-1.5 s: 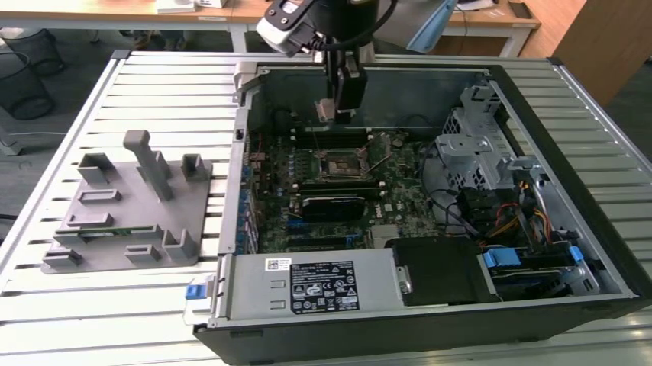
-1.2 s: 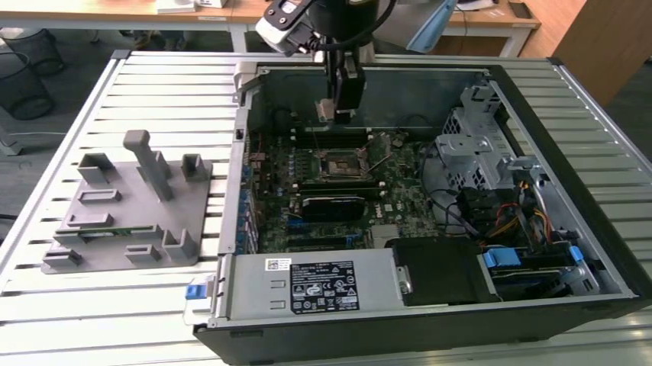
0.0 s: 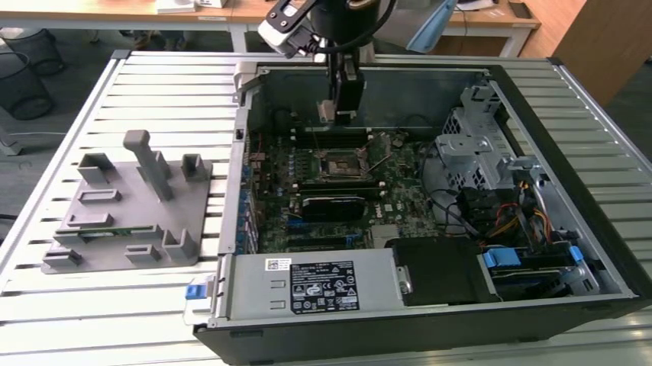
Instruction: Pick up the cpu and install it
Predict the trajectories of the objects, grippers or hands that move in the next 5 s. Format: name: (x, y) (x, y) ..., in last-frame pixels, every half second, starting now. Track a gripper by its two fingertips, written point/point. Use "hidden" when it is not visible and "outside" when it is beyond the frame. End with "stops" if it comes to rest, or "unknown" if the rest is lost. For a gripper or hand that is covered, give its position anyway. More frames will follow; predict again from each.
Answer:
square silver CPU chip: (334, 111) (334, 113) (334, 115) (334, 118) (334, 120) (336, 121) stops
gripper: (341, 130)/(336, 110) (341, 132)/(336, 112) (341, 135)/(336, 114) (340, 137)/(336, 117) (340, 139)/(336, 119) (341, 141)/(337, 121) stops

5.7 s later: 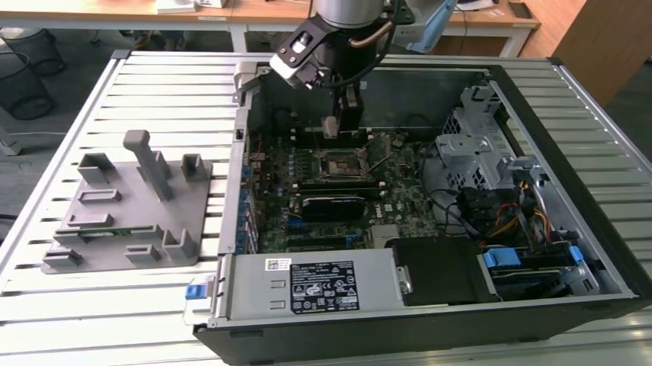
square silver CPU chip: (338, 127) (340, 128) (342, 130) (343, 131) (344, 133) (345, 136) (345, 138) (345, 140) (345, 142) (344, 145) (344, 149)
gripper: (343, 145)/(339, 125) (344, 145)/(340, 126) (346, 148)/(341, 129) (347, 150)/(343, 131) (348, 152)/(343, 133) (349, 154)/(344, 135) (349, 156)/(345, 137) (348, 158)/(345, 139) (348, 161)/(344, 142) (347, 164)/(344, 145) (347, 167)/(344, 149)

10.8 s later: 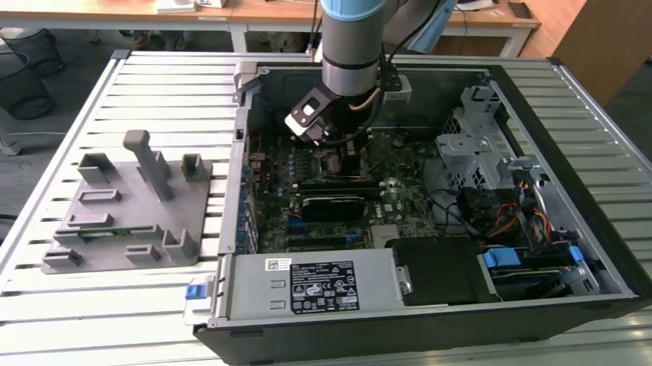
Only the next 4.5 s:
gripper: (345, 181)/(341, 163) (344, 181)/(341, 163) (344, 182)/(341, 163) (345, 183)/(341, 161) (345, 182)/(341, 160) (345, 178)/(342, 157) (345, 173)/(343, 160) (344, 169)/(343, 163) (344, 165)/(344, 164) (344, 163)/(344, 163)

